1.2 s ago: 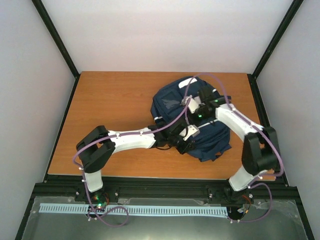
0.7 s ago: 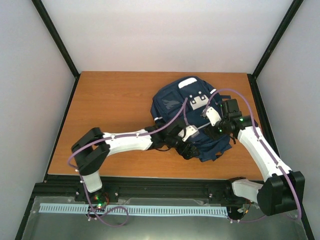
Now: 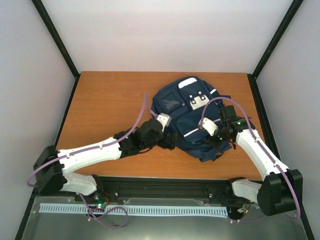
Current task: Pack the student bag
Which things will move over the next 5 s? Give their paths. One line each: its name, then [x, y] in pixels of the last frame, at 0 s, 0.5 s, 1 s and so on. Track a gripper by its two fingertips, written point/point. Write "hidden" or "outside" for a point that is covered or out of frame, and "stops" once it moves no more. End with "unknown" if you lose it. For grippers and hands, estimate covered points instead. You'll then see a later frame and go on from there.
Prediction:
left gripper: [176, 146]/[179, 137] [178, 135]/[181, 130] [181, 139]/[184, 136] [182, 139]/[185, 136] [182, 138]/[185, 135] [183, 136]/[186, 133] [184, 135]/[186, 132] [184, 134]/[186, 131] [184, 136]/[186, 133] [183, 137]/[185, 134] [182, 137]/[184, 134]
right gripper: [208, 145]/[205, 140] [206, 146]/[203, 143] [203, 148]/[200, 145] [202, 149]/[199, 146] [202, 149]/[199, 146] [202, 148]/[199, 145] [202, 146]/[198, 143] [202, 146]/[199, 143] [203, 147]/[200, 144] [206, 147]/[203, 143] [208, 147]/[205, 143]

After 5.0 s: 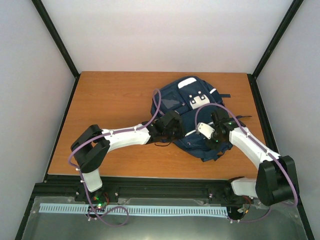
navy blue backpack: [192, 117] [187, 120] [178, 122] stops
left gripper: [182, 137]/[184, 134] [168, 136]/[171, 132] [151, 132]/[153, 129] [150, 130]/[151, 126] [165, 140]/[168, 135] [166, 140]/[169, 136] [166, 140]/[169, 136] [168, 139]/[171, 135] [161, 122]/[162, 113] [138, 122]/[138, 113] [127, 123]/[127, 115]
right gripper: [209, 146]/[206, 143] [212, 144]/[209, 141] [205, 145]/[202, 142] [198, 147]/[195, 144] [198, 147]/[195, 144] [199, 147]/[196, 144] [200, 140]/[198, 137] [205, 135]/[202, 132] [204, 125]/[200, 119] [204, 122]/[201, 113] [207, 120]/[204, 110]

